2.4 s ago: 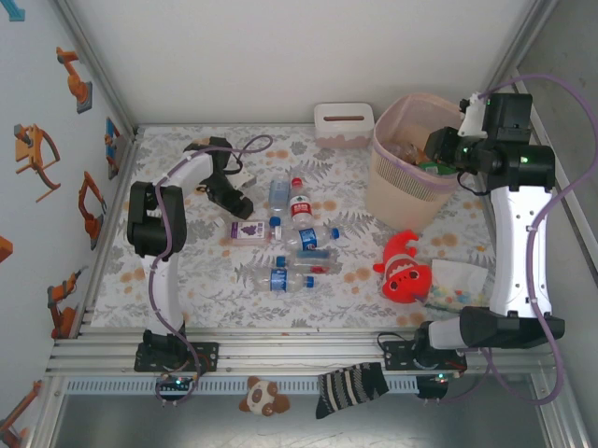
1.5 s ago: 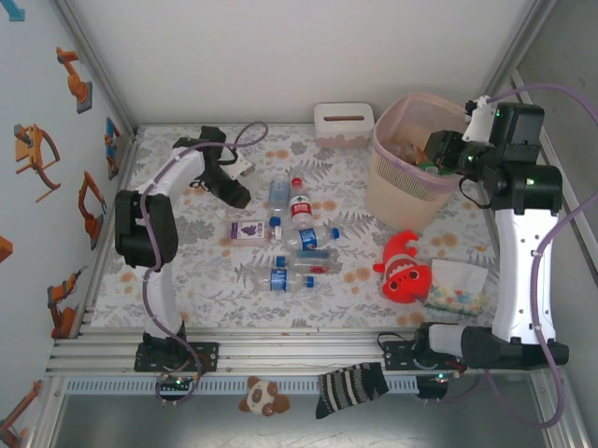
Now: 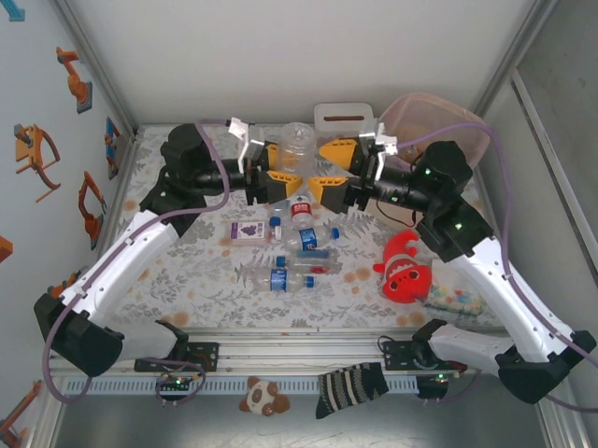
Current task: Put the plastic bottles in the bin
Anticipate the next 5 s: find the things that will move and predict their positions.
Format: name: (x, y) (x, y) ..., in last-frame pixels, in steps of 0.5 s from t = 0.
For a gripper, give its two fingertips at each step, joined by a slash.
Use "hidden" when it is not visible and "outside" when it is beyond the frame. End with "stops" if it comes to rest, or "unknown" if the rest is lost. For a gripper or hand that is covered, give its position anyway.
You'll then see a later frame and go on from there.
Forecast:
clear unlabeled plastic bottle: (295, 161) (298, 167) (301, 173) (304, 179) (317, 164) (357, 127) (411, 114) (412, 130) (413, 145) (413, 153) (417, 157)
robot's left gripper: (298, 162)/(300, 181) (304, 161)/(305, 182) (308, 181)/(305, 204) (310, 183)/(306, 207) (304, 174)/(303, 209) (285, 174)/(291, 212) (284, 176)/(292, 212) (284, 177)/(292, 212) (286, 185)/(294, 218) (285, 183)/(294, 215) (284, 181)/(293, 213)
robot's right gripper: (310, 178)/(321, 152) (303, 181)/(318, 147) (304, 186)/(317, 151) (297, 191)/(303, 165) (299, 184)/(307, 163) (347, 125)/(367, 114) (426, 92)/(446, 95) (412, 117)/(427, 115) (403, 154)/(415, 150) (400, 160)/(420, 152) (403, 129)/(415, 126)

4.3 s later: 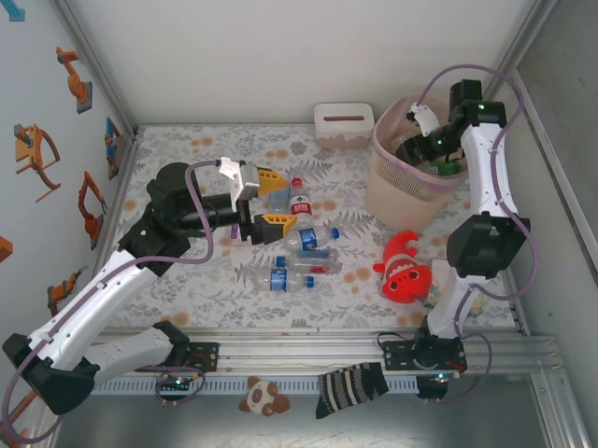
clear unlabeled plastic bottle: (412, 152) (415, 155) (424, 162) (434, 167) stops
robot's left gripper: (286, 185)/(294, 217) (285, 181)/(294, 214) (282, 180)/(291, 213) (281, 180)/(291, 212) (280, 180)/(291, 212) (280, 181)/(291, 212) (281, 181)/(295, 206) (278, 202)/(292, 224) (273, 241)/(278, 267) (270, 267)/(270, 292) (271, 274)/(270, 297)
robot's right gripper: (400, 160)/(418, 153) (400, 144)/(418, 137) (409, 121)/(420, 120) (428, 137)/(438, 137) (442, 148)/(452, 148) (443, 147)/(454, 147) (428, 152)/(436, 154) (431, 144)/(440, 145) (433, 154)/(442, 156) stops

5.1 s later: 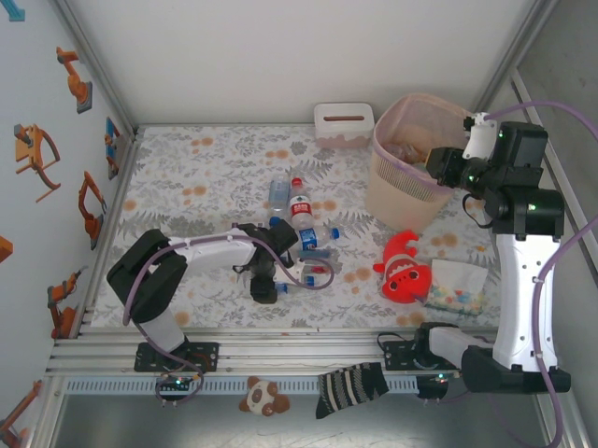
blue-label bottle with blue cap: (281, 280) (282, 279) (296, 249) (310, 219) (315, 207) (315, 202) (315, 203) (316, 187) (360, 154) (415, 117) (433, 124)
robot's left gripper: (271, 275)/(270, 297) (272, 277)/(271, 295) (284, 261)/(285, 279) (312, 214)/(314, 235) (327, 206)/(326, 230) (330, 204)/(326, 230) (329, 201)/(325, 230) (319, 189)/(319, 230) (303, 183)/(311, 225) (302, 185)/(310, 225) (300, 187)/(308, 227)
robot's right gripper: (432, 155)/(441, 157) (432, 154)/(440, 156) (427, 151)/(435, 152) (392, 152)/(402, 149) (348, 193)/(357, 166) (308, 218)/(311, 184) (305, 216)/(307, 189) (304, 202)/(308, 181) (357, 127)/(372, 116) (415, 101)/(431, 102) (428, 130)/(443, 124)

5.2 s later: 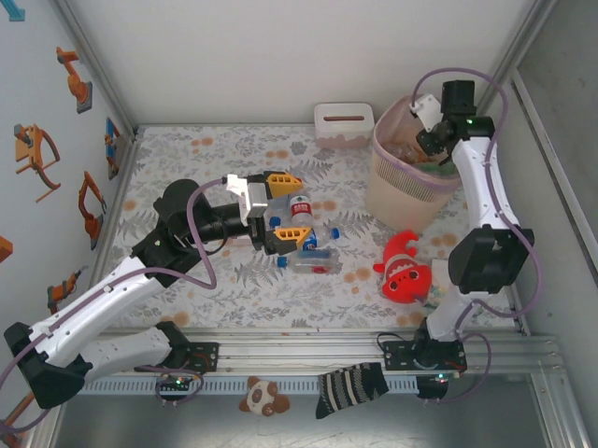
robot's left gripper: (301, 187)/(309, 228) (303, 190)/(311, 229) (302, 190)/(310, 230) (302, 191)/(310, 231) (298, 190)/(309, 226) (289, 186)/(308, 214) (263, 188)/(285, 207) (254, 202)/(265, 227) (254, 210)/(256, 236) (255, 213)/(257, 239) (255, 216)/(258, 241)
robot's right gripper: (428, 141)/(442, 132) (424, 145)/(439, 132) (424, 144)/(445, 128) (440, 122)/(457, 121) (427, 135)/(438, 137) (425, 142)/(435, 145) (439, 119)/(450, 122) (444, 122)/(456, 126) (443, 127)/(456, 131) stops

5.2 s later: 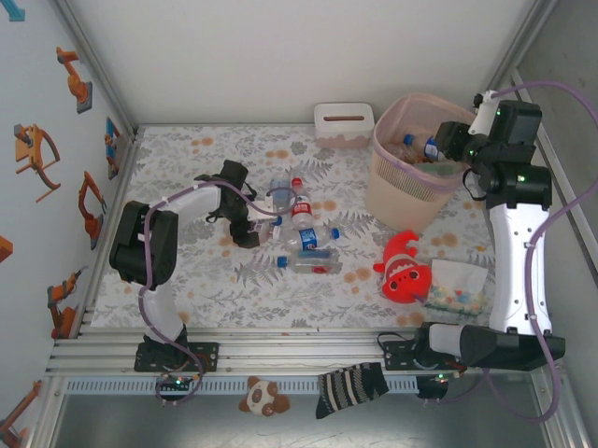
purple-label bottle with white cap: (252, 231) (253, 235) (247, 239) (255, 212) (270, 186) (289, 186) (297, 191) (300, 194) (303, 189) (339, 152) (400, 124)
robot's left gripper: (255, 217)/(257, 242) (252, 228)/(254, 248) (244, 231)/(247, 249) (252, 207)/(259, 227) (273, 175)/(279, 198) (299, 175)/(297, 204) (308, 181)/(303, 212) (311, 181)/(306, 214) (304, 170)/(303, 215) (267, 154)/(280, 195) (222, 155)/(251, 180)
robot's right gripper: (444, 130)/(457, 134) (444, 133)/(457, 137) (442, 132)/(455, 136) (419, 137)/(430, 139) (355, 161)/(364, 150) (310, 189)/(316, 160) (291, 197)/(295, 162) (290, 205)/(293, 171) (292, 198)/(297, 166) (318, 150)/(336, 129) (394, 102)/(420, 101)

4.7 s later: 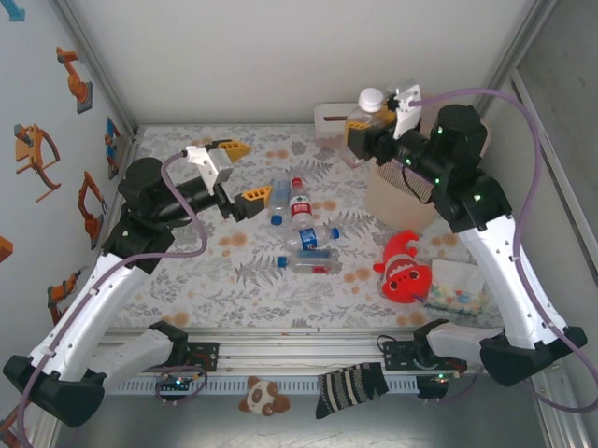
purple-label bottle with white cap: (361, 130) (427, 119) (416, 134) (408, 138) (410, 136) (411, 140) (408, 143) (410, 144) (411, 145) hidden hidden
robot's left gripper: (248, 150)/(269, 185) (210, 157)/(240, 178) (206, 173)/(236, 190) (206, 177)/(235, 195) (206, 177)/(235, 195) (206, 177)/(235, 195) (206, 177)/(235, 195) (207, 178)/(236, 196) (209, 179)/(237, 196) stops
robot's right gripper: (349, 122)/(372, 110) (418, 101)/(443, 106) (415, 114)/(431, 129) (405, 121)/(417, 138) (413, 112)/(431, 133) (418, 103)/(427, 114) (396, 119)/(402, 127) (409, 130)/(417, 137) (410, 125)/(420, 132) (370, 141)/(382, 144) (325, 171)/(339, 171)

